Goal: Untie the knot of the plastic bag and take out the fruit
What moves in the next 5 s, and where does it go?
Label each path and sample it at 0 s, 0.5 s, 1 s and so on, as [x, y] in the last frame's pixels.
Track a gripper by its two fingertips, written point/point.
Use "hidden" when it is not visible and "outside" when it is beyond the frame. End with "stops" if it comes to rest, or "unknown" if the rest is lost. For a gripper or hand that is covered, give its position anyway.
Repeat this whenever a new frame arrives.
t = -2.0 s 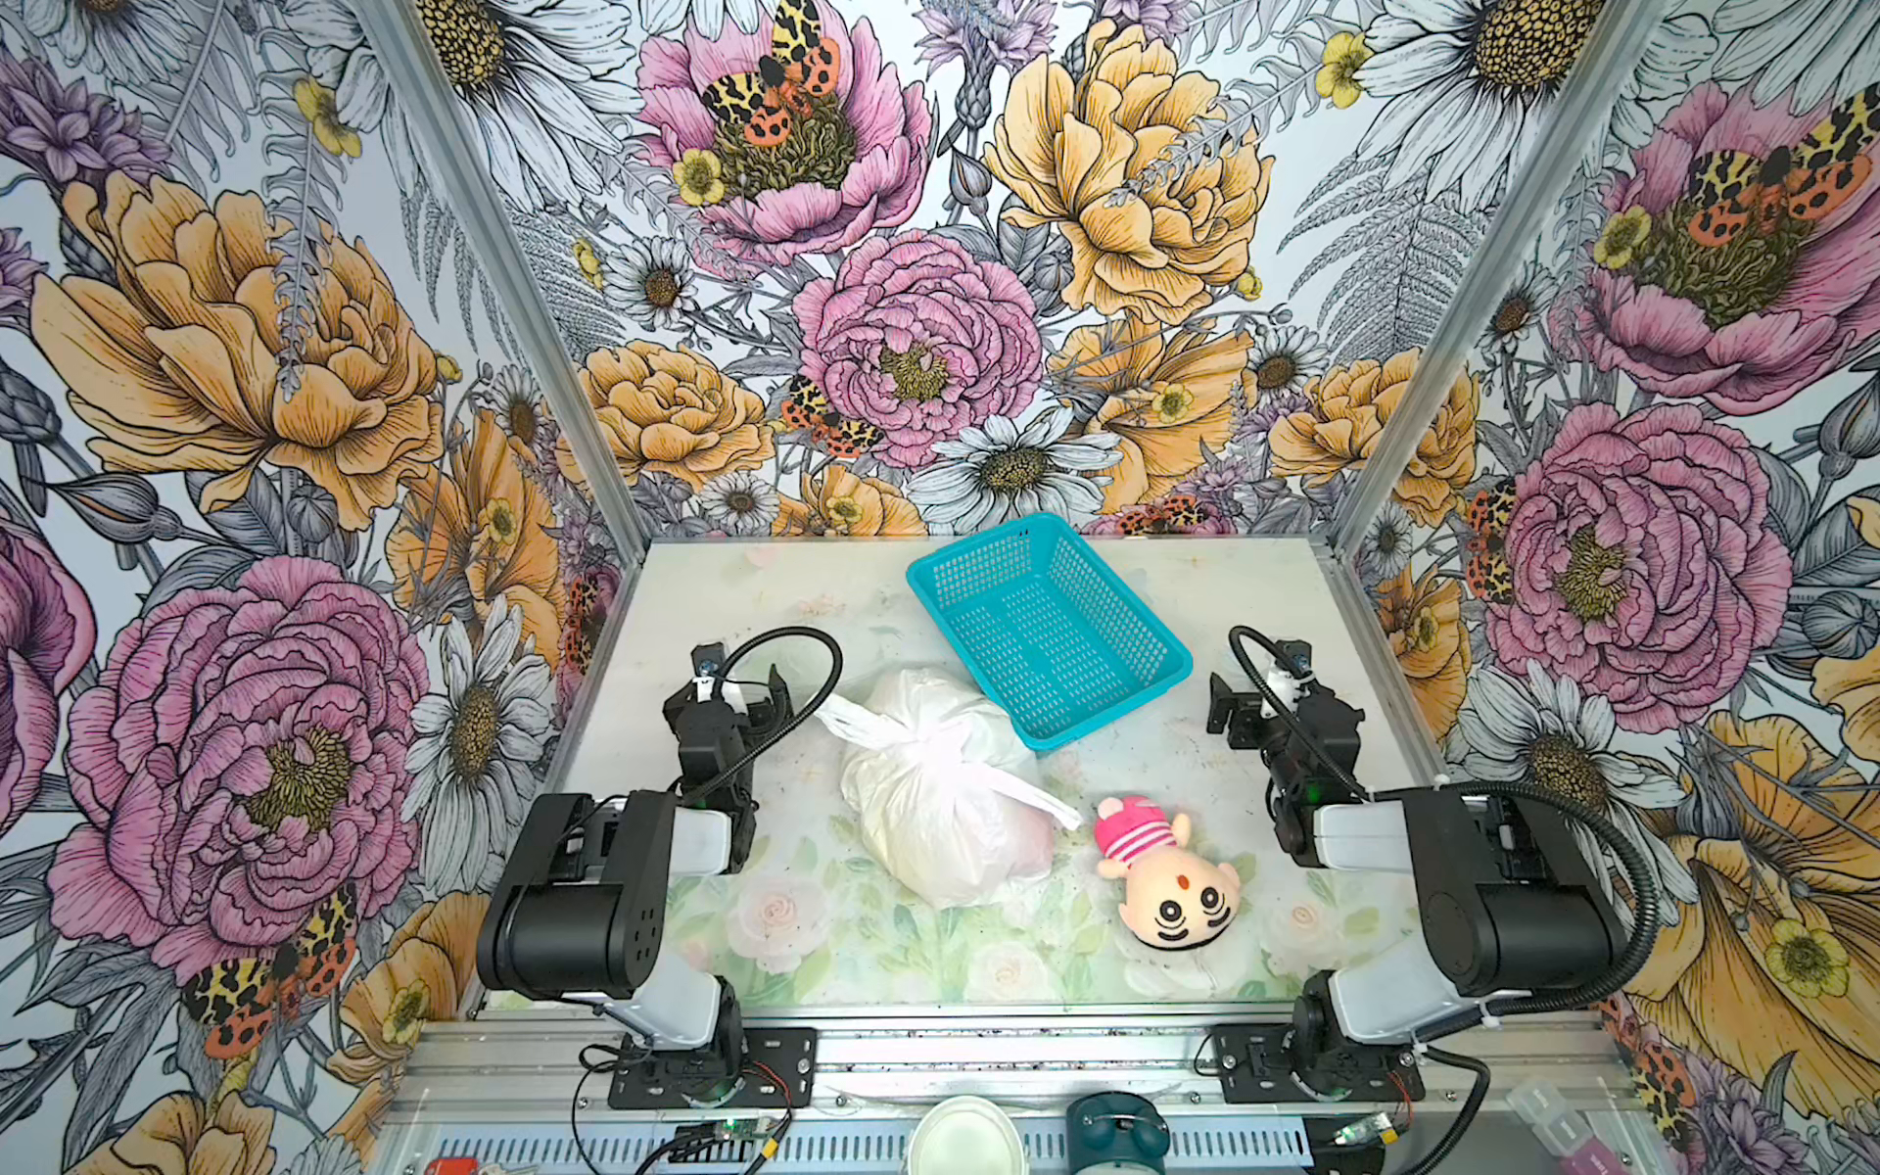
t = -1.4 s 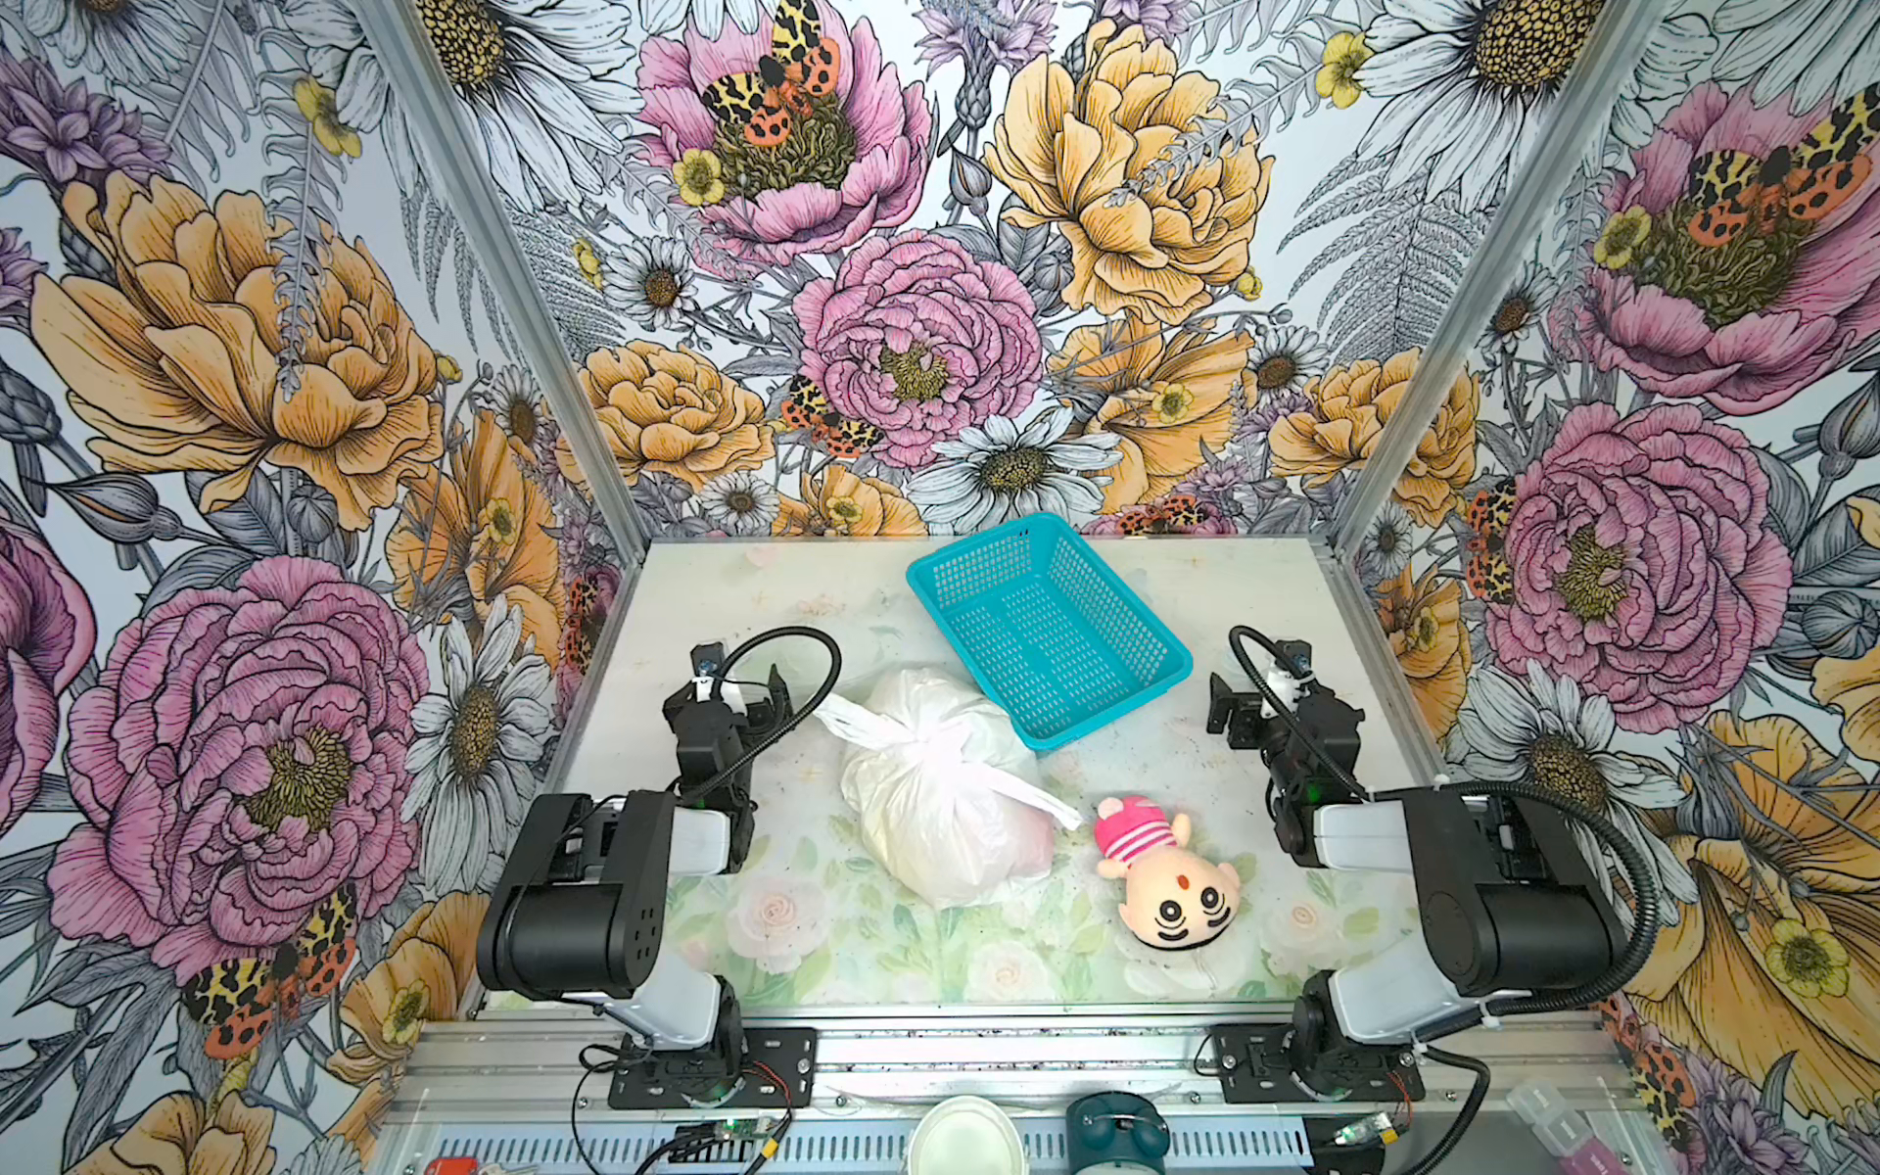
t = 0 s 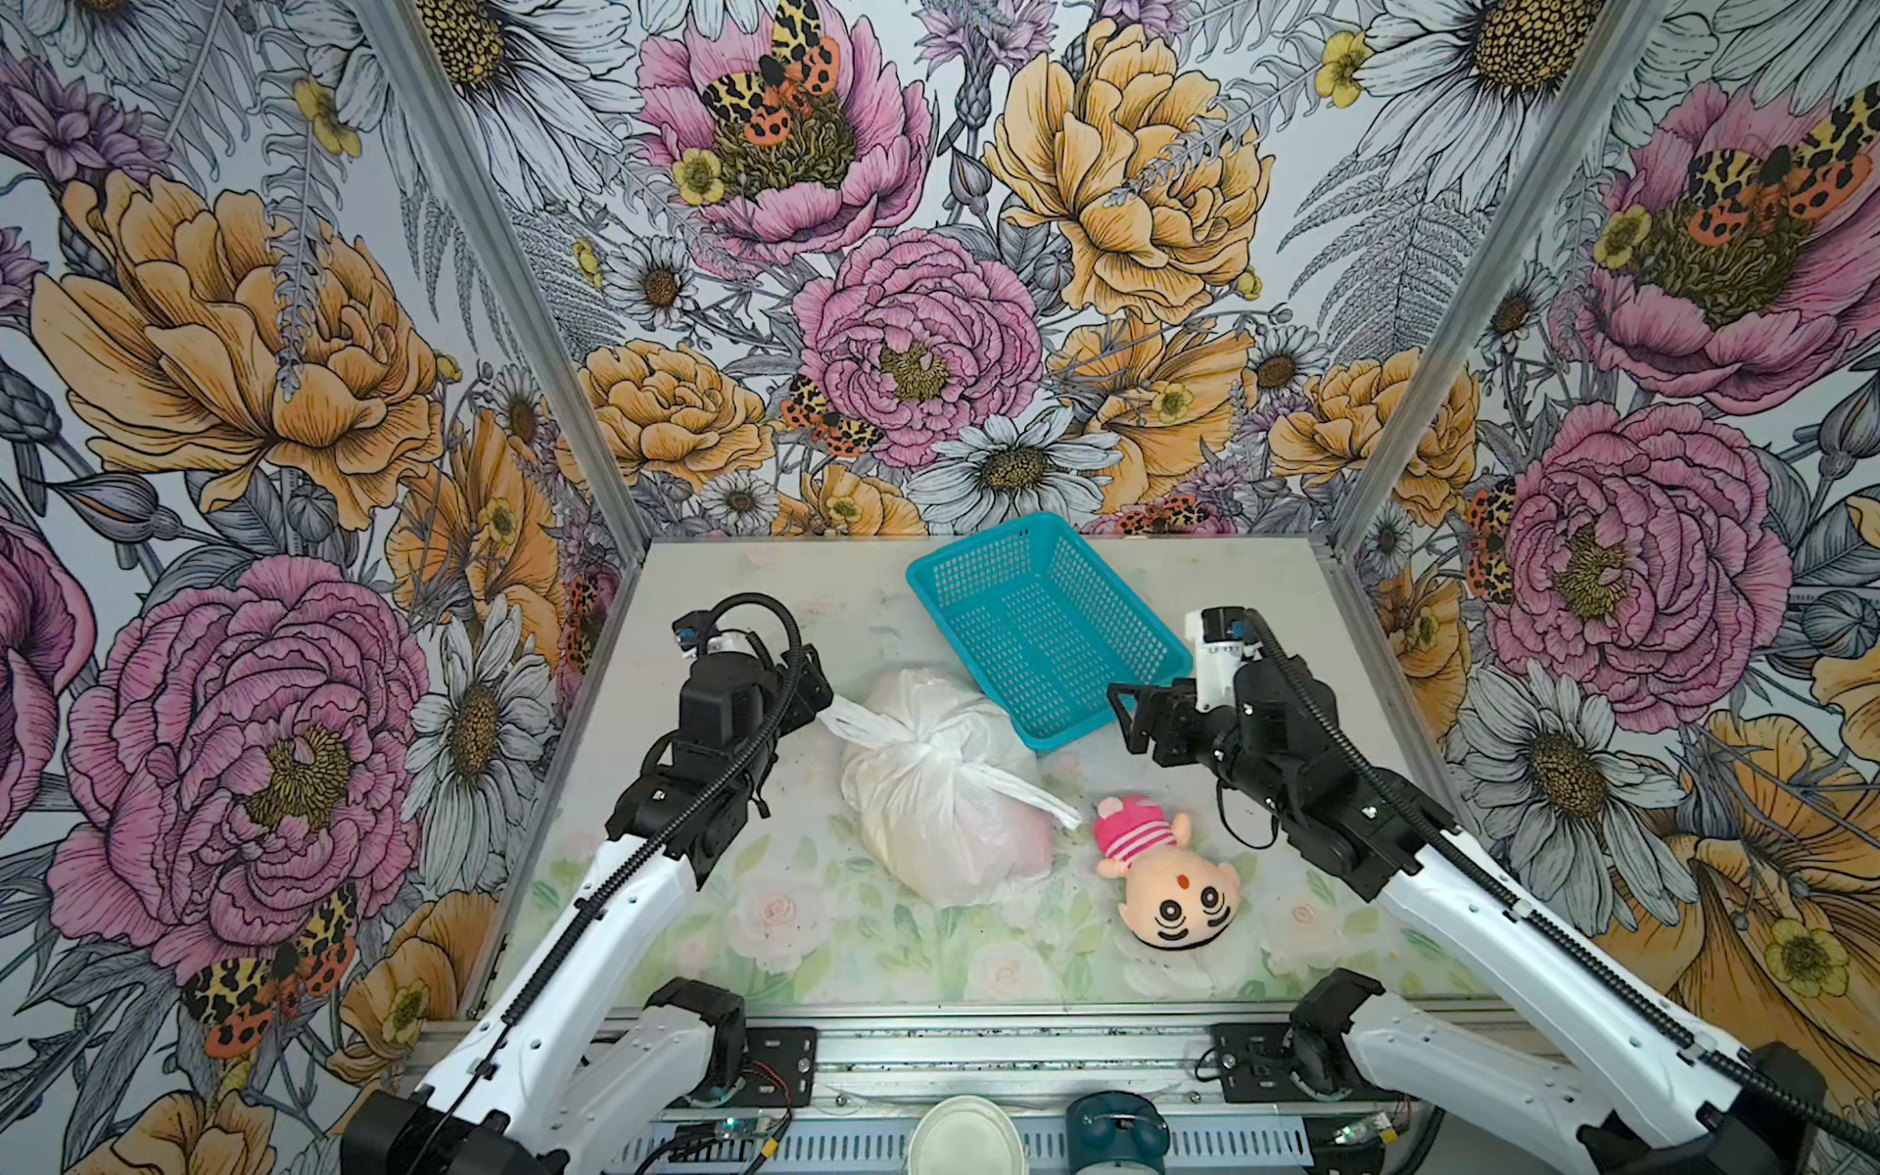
white plastic bag: [946, 784] [946, 784] [946, 784] [946, 784] [944, 783] [943, 782] [943, 781] [936, 781] [897, 770] [882, 760] [875, 752]
robot's left gripper: [750, 682]/[812, 649] [790, 674]/[854, 655] [795, 679]/[863, 662] [795, 681]/[863, 664] [800, 676]/[868, 660] [834, 684]/[894, 671] [887, 687]/[942, 677] [915, 695]/[917, 694] [820, 682]/[822, 681] [750, 700]/[752, 698] [728, 713]/[730, 712]
robot's right gripper: [1115, 687]/[1175, 685] [956, 816]/[1002, 776] [920, 833]/[969, 790] [941, 800]/[972, 779] [929, 816]/[966, 791] [950, 799]/[951, 799] [949, 802]/[950, 802] [953, 800]/[954, 799] [966, 789]/[967, 788] [998, 768]/[999, 768] [1020, 762]/[1021, 761]

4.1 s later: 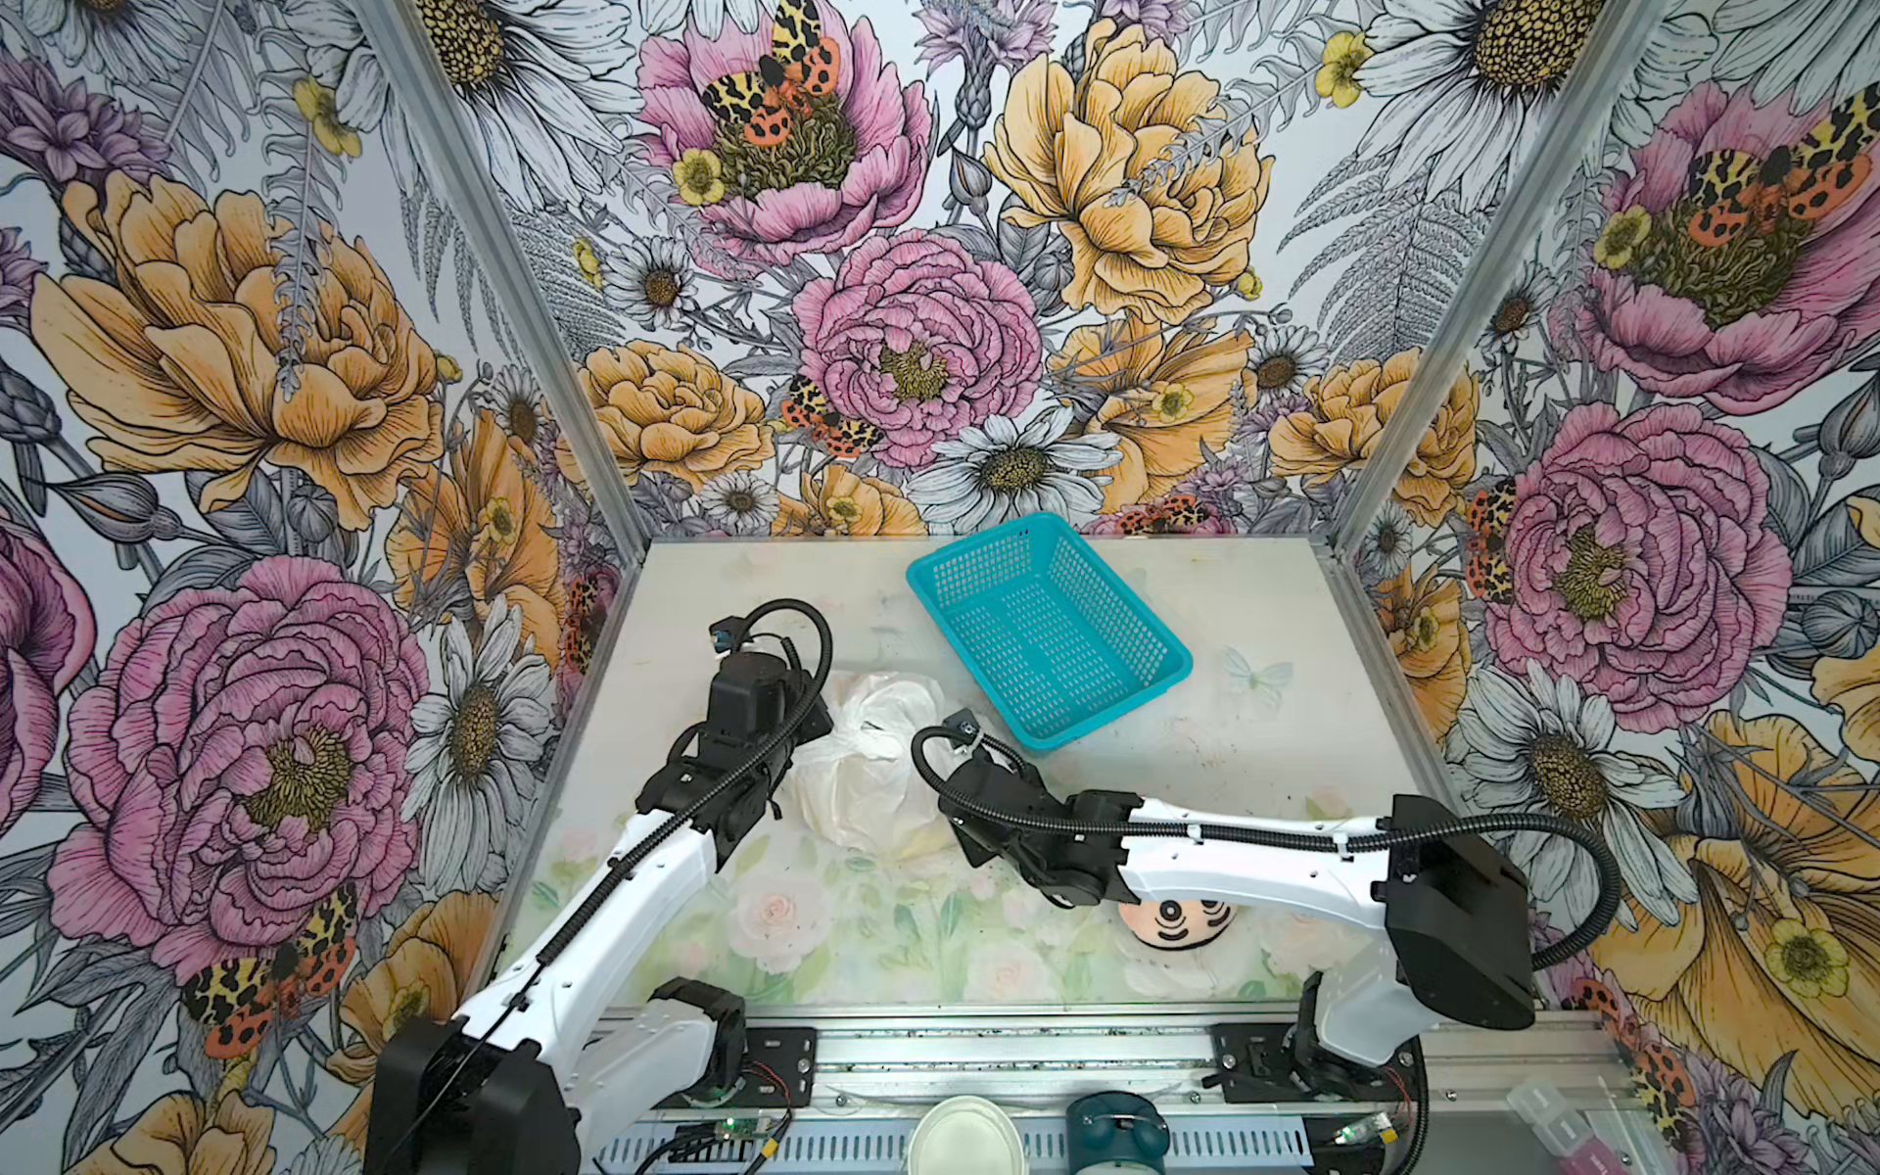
robot's left gripper: [801, 684]/[803, 683] [739, 705]/[741, 704] [724, 716]/[726, 715] [715, 735]/[717, 733] [720, 734]/[722, 733] [722, 741]/[723, 739] [728, 734]/[737, 722] [683, 725]/[731, 675] [657, 726]/[712, 677] [732, 745]/[794, 709] [772, 763]/[856, 749]
robot's right gripper: [971, 787]/[971, 786] [1005, 768]/[1005, 767] [1024, 761]/[1025, 761] [1040, 760]/[1041, 760] [1051, 757]/[1051, 757] [1053, 758]/[1054, 758] [1042, 746]/[1081, 748] [948, 780]/[1009, 742] [882, 799]/[937, 744] [939, 731]/[940, 730] [999, 722]/[1000, 722]

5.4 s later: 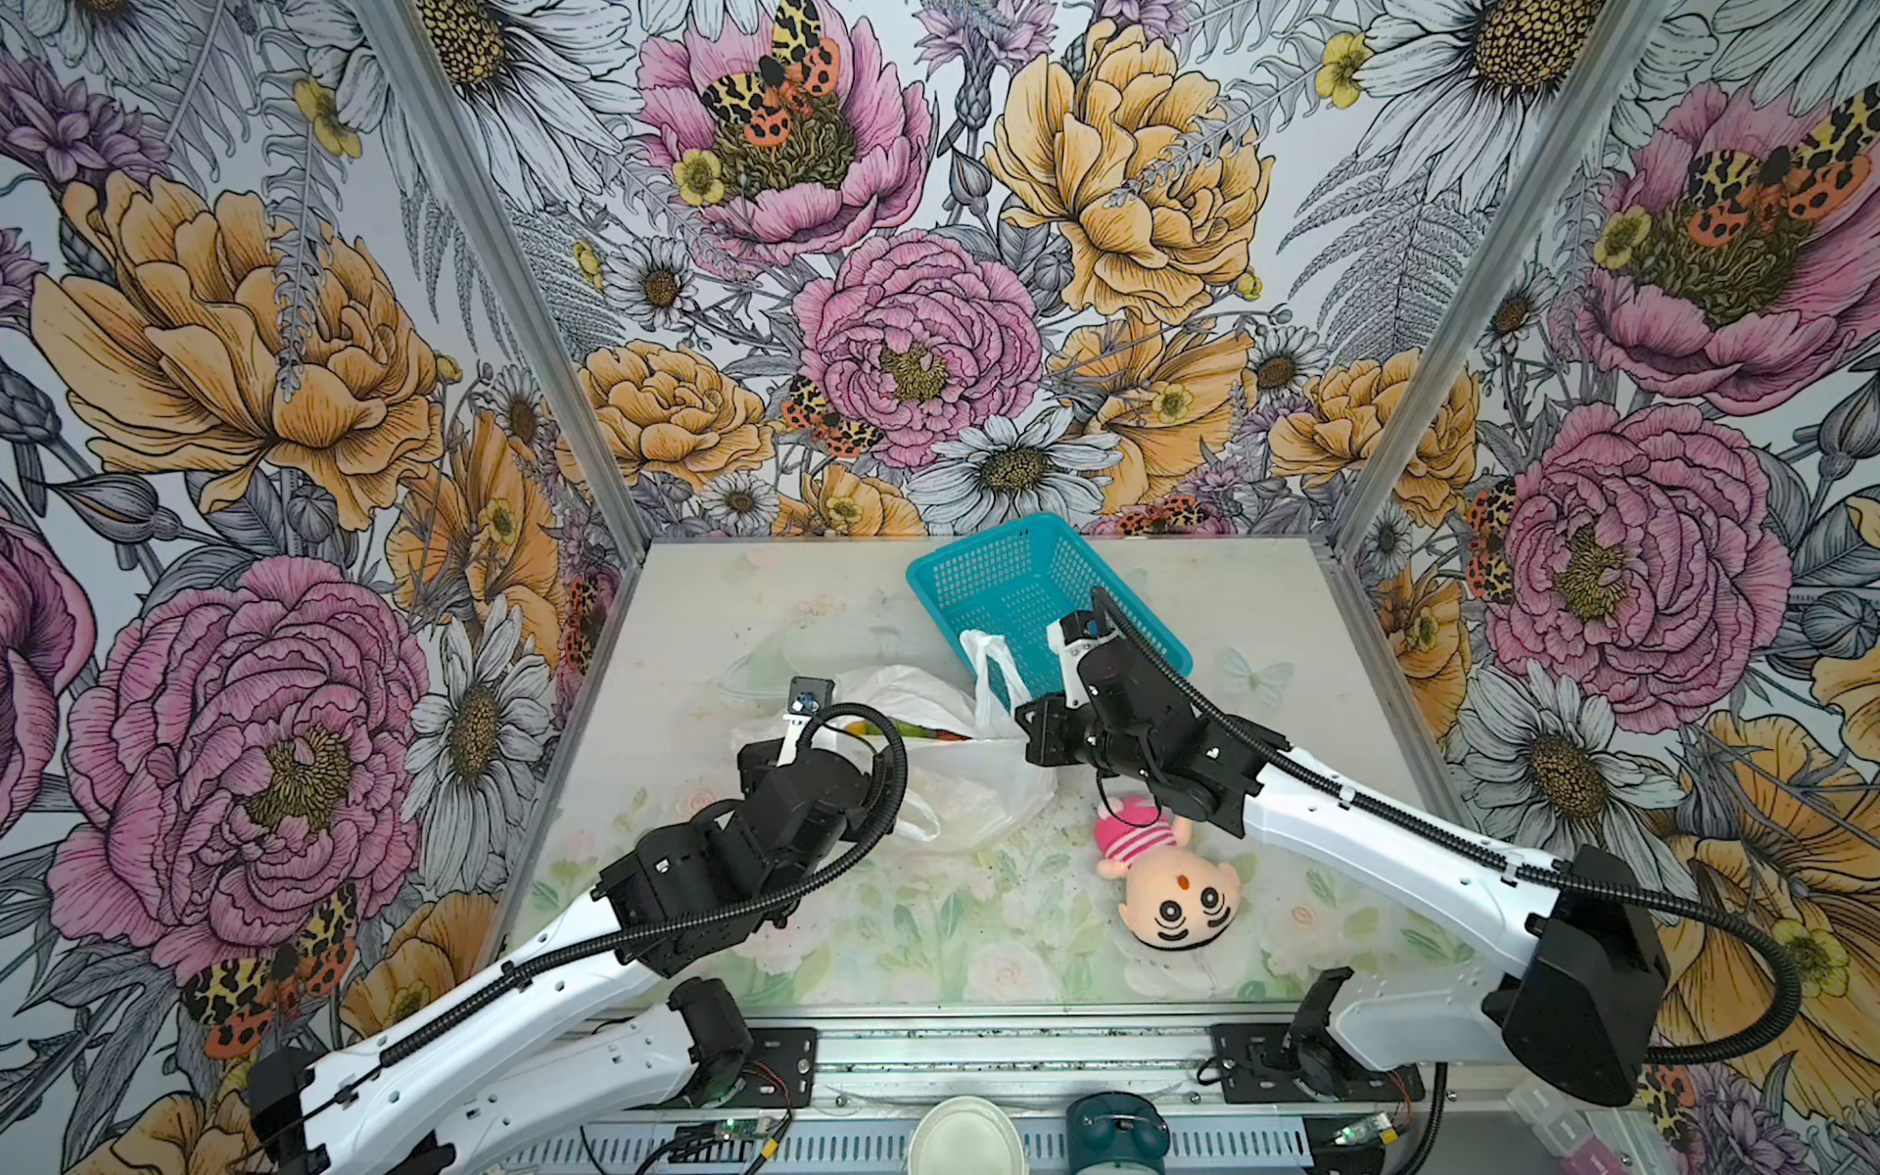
white plastic bag: [905, 755] [908, 755] [926, 745] [928, 748] [928, 747] [921, 745] [883, 712] [821, 624] [825, 669] [837, 666] [840, 664]
yellow-orange peach: hidden hidden hidden hidden hidden hidden hidden hidden [772, 676] [791, 701] [796, 708]
orange fruit: [946, 737] [955, 728] hidden hidden hidden hidden hidden hidden [869, 649] stops
green fruit: [913, 731] [911, 726] [908, 716] [912, 719] [908, 714] hidden hidden hidden [822, 634] stops
small yellow fruit: hidden hidden hidden hidden hidden hidden hidden hidden [779, 649] [799, 672] [805, 679]
robot's left gripper: [797, 741]/[888, 753] [838, 756]/[928, 792] [872, 777]/[955, 825] [929, 784]/[995, 839] [918, 723]/[920, 725] [784, 675]/[786, 675] [734, 630]/[737, 629] [680, 499]/[682, 498] [726, 635]/[728, 634] [750, 746]/[752, 745] [756, 749]/[758, 748]
robot's right gripper: [1016, 714]/[1017, 714] [1033, 702]/[1034, 702] [1074, 676]/[1074, 676] [1072, 676]/[1072, 676] [1073, 681]/[1073, 681] [1055, 705]/[1056, 704] [1003, 652]/[1003, 652] [921, 536]/[921, 537] [930, 621]/[932, 621] [914, 627]/[980, 606] [921, 613]/[993, 585]

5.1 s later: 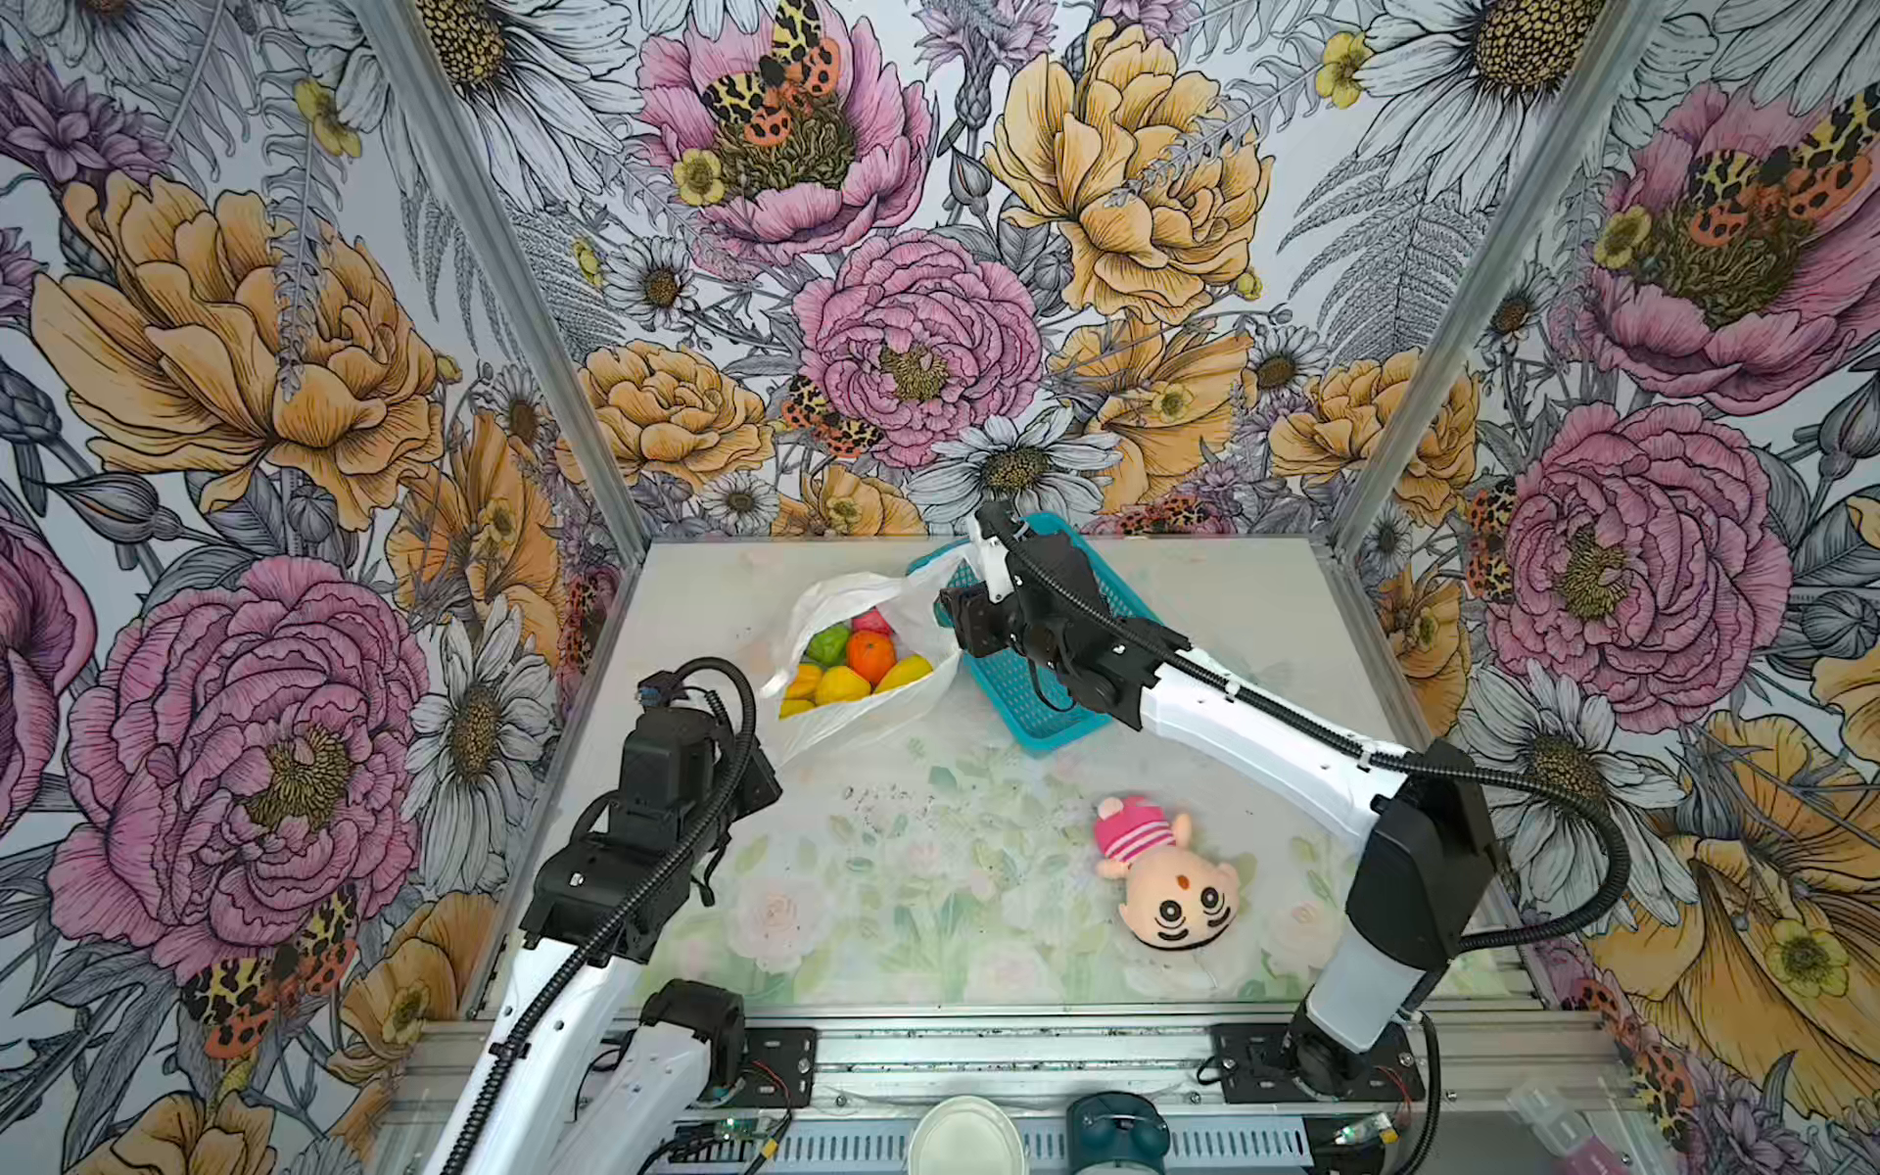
white plastic bag: [840, 664] [834, 679] [832, 694] [838, 697] [843, 700] [844, 704] [845, 697] [823, 670] [814, 651] [822, 690] [828, 721]
yellow-orange peach: [796, 708] [805, 711] [808, 720] hidden hidden hidden hidden [799, 723] hidden [837, 755] [839, 758]
yellow mango: [902, 676] [911, 693] [913, 705] [913, 705] [913, 705] [913, 706] [910, 710] [908, 708] [855, 687] hidden hidden
orange fruit: [869, 655] [875, 670] [884, 676] [884, 676] [884, 676] [884, 676] [884, 676] [884, 676] [834, 637] hidden hidden
robot's left gripper: [754, 750]/[757, 749] [644, 638]/[724, 608] [758, 549]/[838, 540] [792, 612]/[862, 631] [802, 629]/[872, 657] [804, 647]/[862, 674] [814, 628]/[816, 628] [771, 527]/[774, 527] [783, 525]/[785, 526] [816, 632]/[818, 633] [827, 634]/[829, 635]
robot's right gripper: [939, 597]/[983, 581] [955, 636]/[956, 636] [969, 664]/[970, 664] [981, 653]/[981, 653] [983, 651]/[984, 651] [984, 663]/[984, 663] [995, 698]/[1007, 695] [981, 704]/[1041, 691] [1008, 694]/[1069, 681] [953, 733]/[1016, 705] [884, 767]/[948, 730]

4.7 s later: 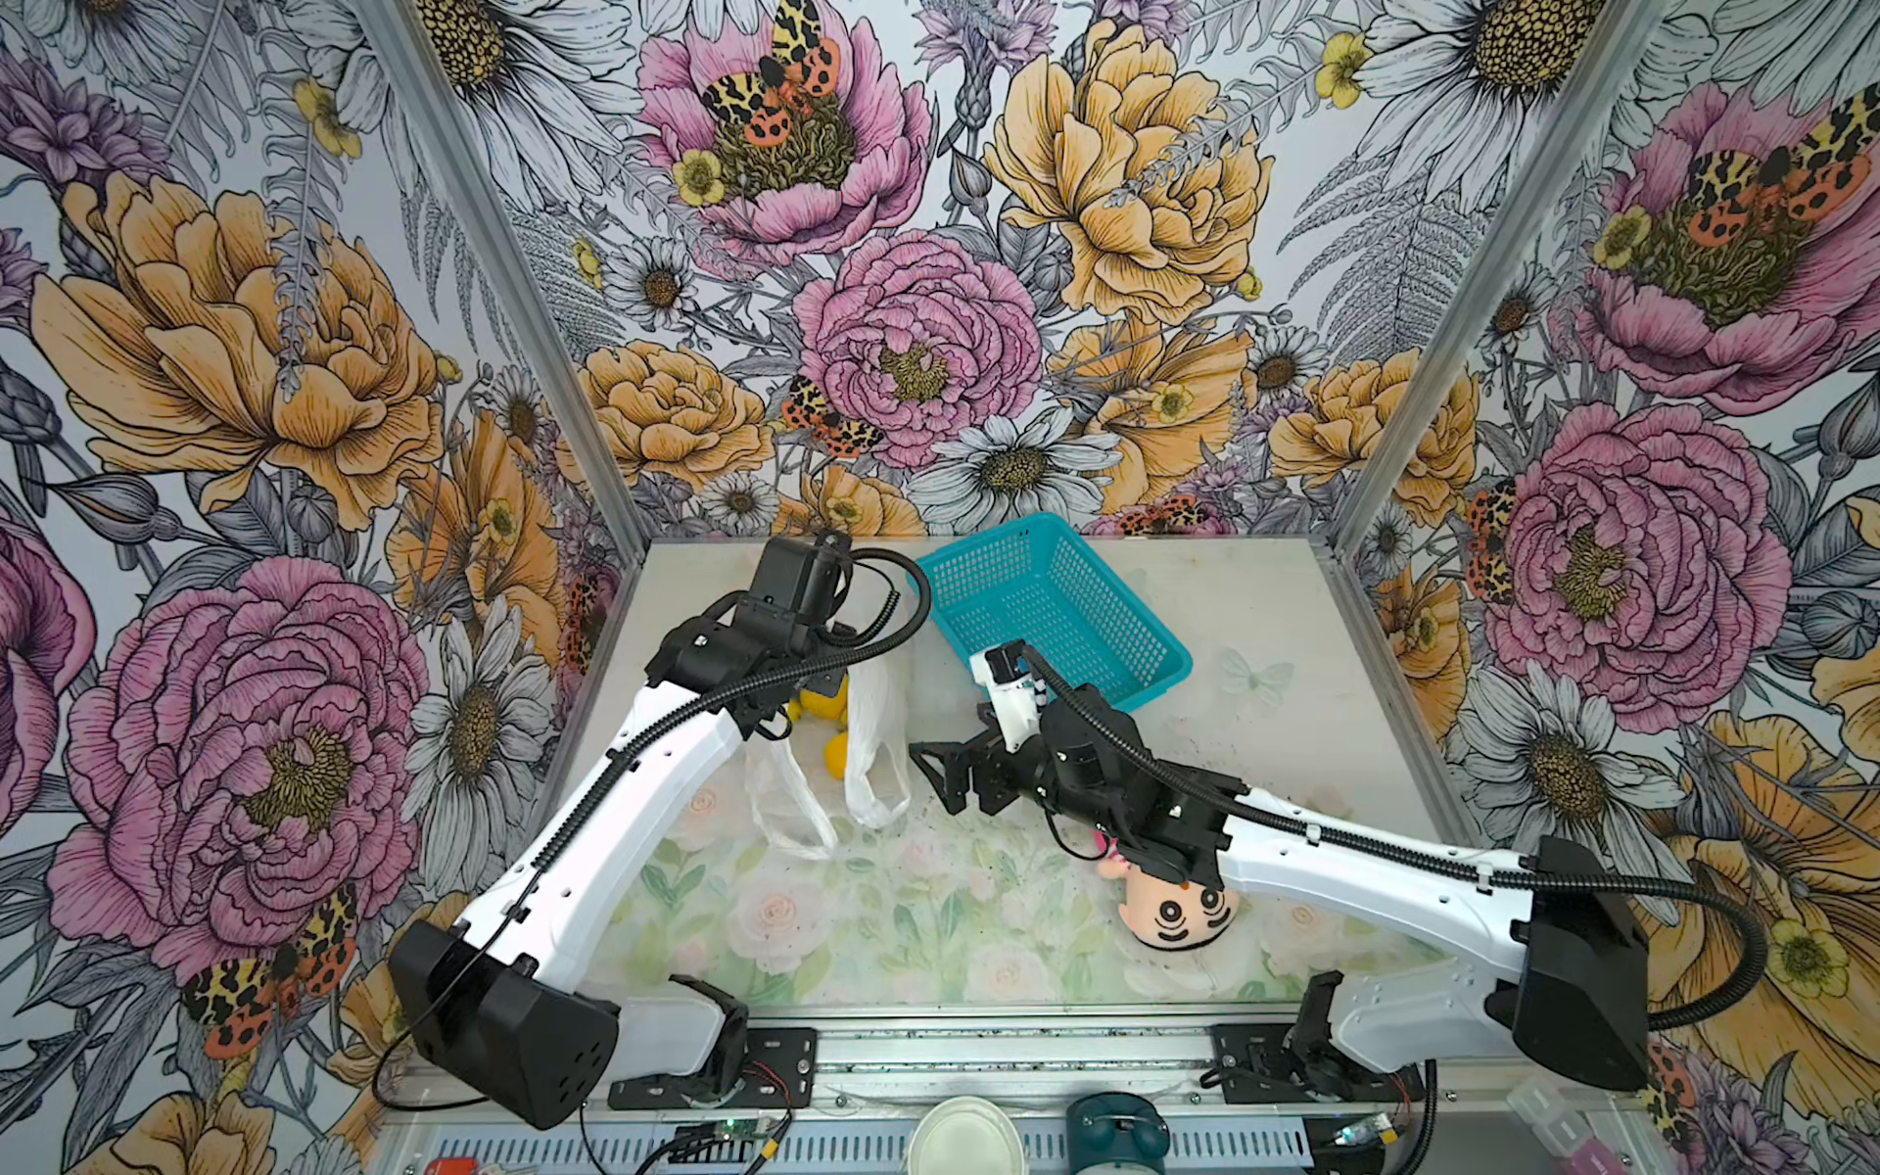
white plastic bag: [826, 714] [830, 726] [851, 728] [879, 726] stops
yellow mango: hidden [866, 723] [880, 716] [897, 711] [914, 720] stops
round yellow lemon: [826, 699] [835, 709] [841, 714] [850, 714] [864, 723] stops
robot's left gripper: [812, 636]/[814, 637] [841, 634]/[844, 635] [850, 637]/[853, 638] [795, 626]/[823, 635] [815, 633]/[818, 634] [826, 641]/[828, 642] stops
robot's right gripper: [912, 750]/[975, 714] [880, 773]/[944, 734] [929, 723]/[930, 723] [1014, 700]/[1014, 700] [976, 725]/[1030, 706] [895, 808]/[935, 774] [868, 792]/[901, 773] [813, 798]/[870, 769] [823, 800]/[869, 778] [847, 802]/[883, 783] [832, 791]/[882, 766]

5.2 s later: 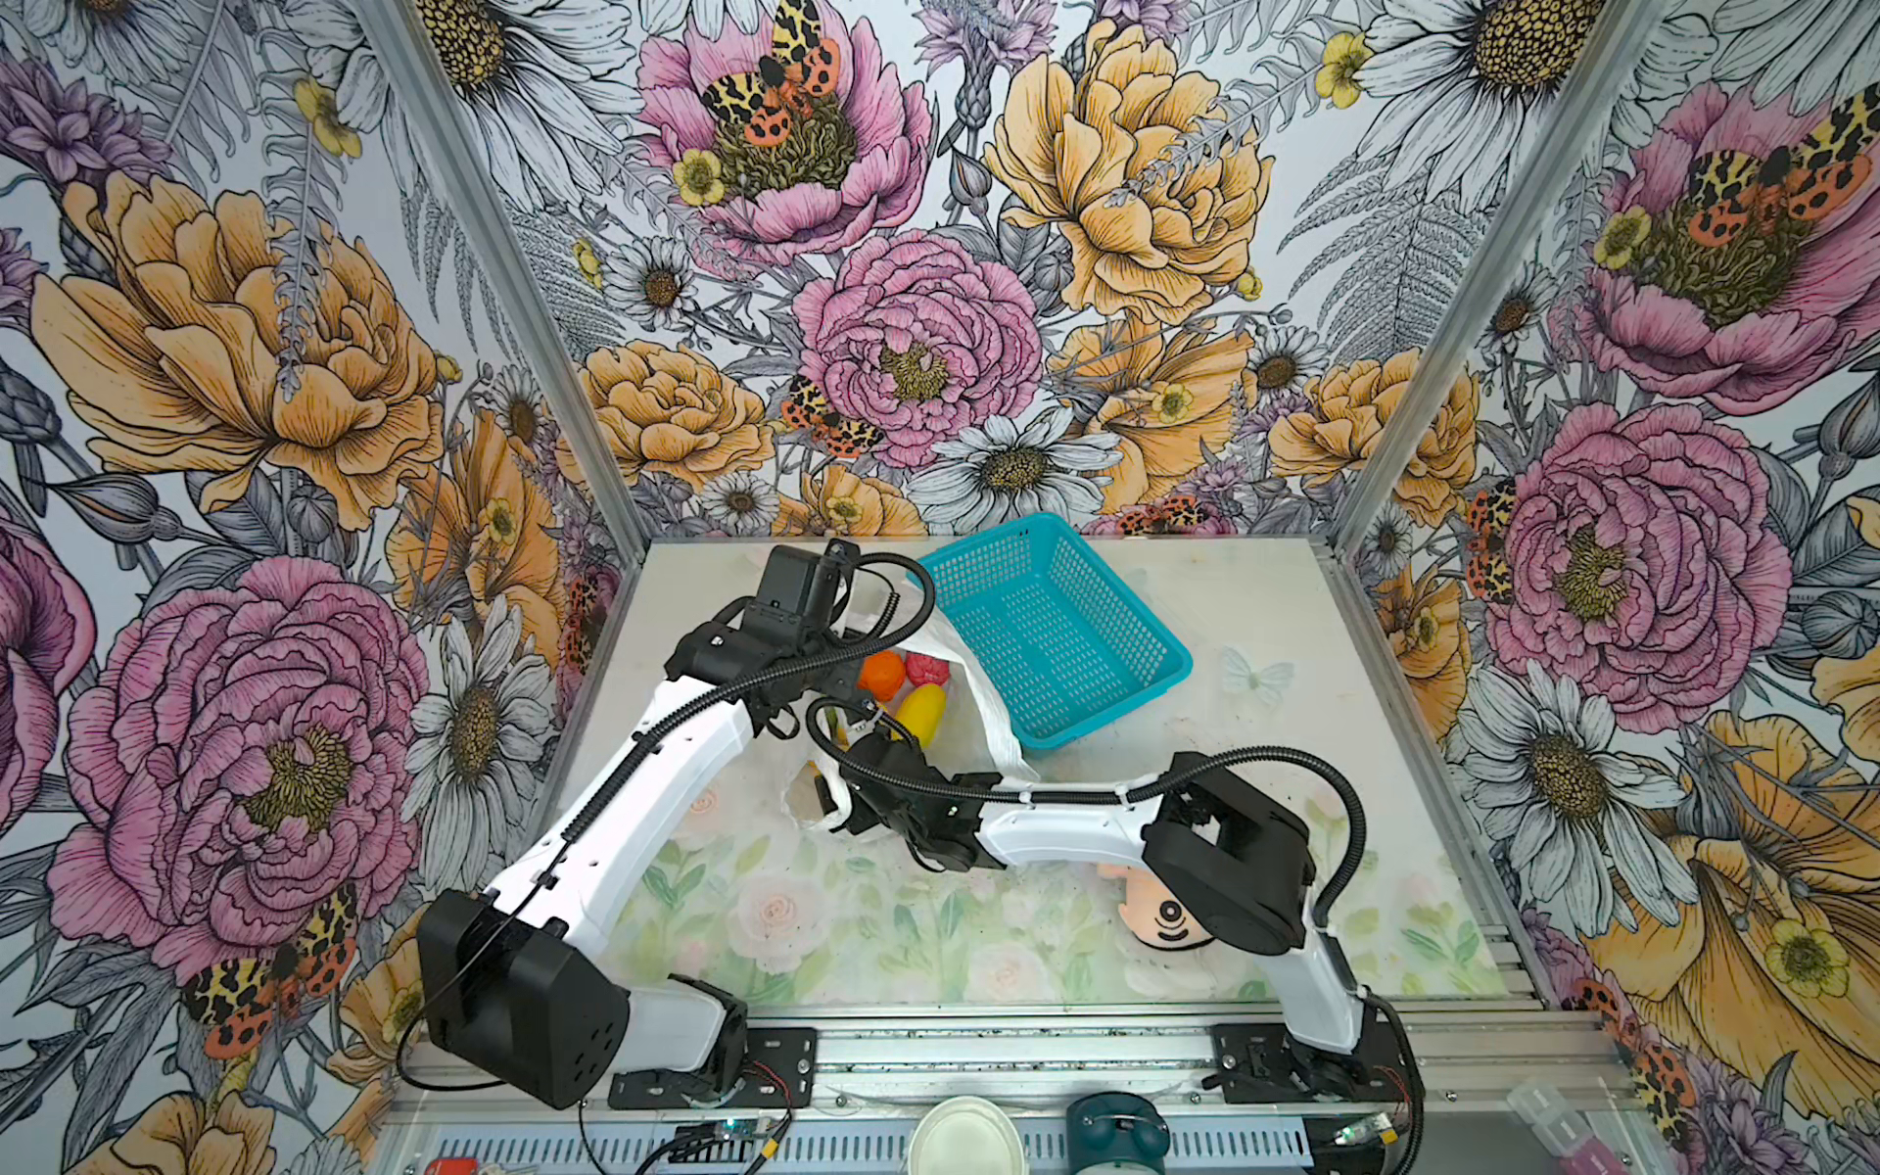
yellow-orange peach: [831, 781] [822, 775] [873, 778] [862, 774] [874, 783] [999, 717] [1105, 617] [1092, 632] [1084, 655] [1072, 673] [1078, 687]
robot's left gripper: [834, 646]/[836, 647] [840, 649]/[843, 650] [834, 651]/[836, 652] [814, 663]/[816, 664] [823, 672]/[825, 672] [814, 692]/[816, 693] [821, 690]/[824, 691] [830, 691]/[832, 691] [828, 690]/[830, 691] stops
robot's right gripper: [820, 778]/[880, 752] [807, 774]/[853, 755] [845, 795]/[884, 777] [841, 780]/[881, 757] [813, 807]/[852, 772] [1005, 704]/[1050, 682] [1069, 621]/[1114, 620] [1068, 630]/[1107, 631] [1067, 649]/[1104, 651] [1064, 643]/[1127, 648] [1140, 614]/[1198, 654]

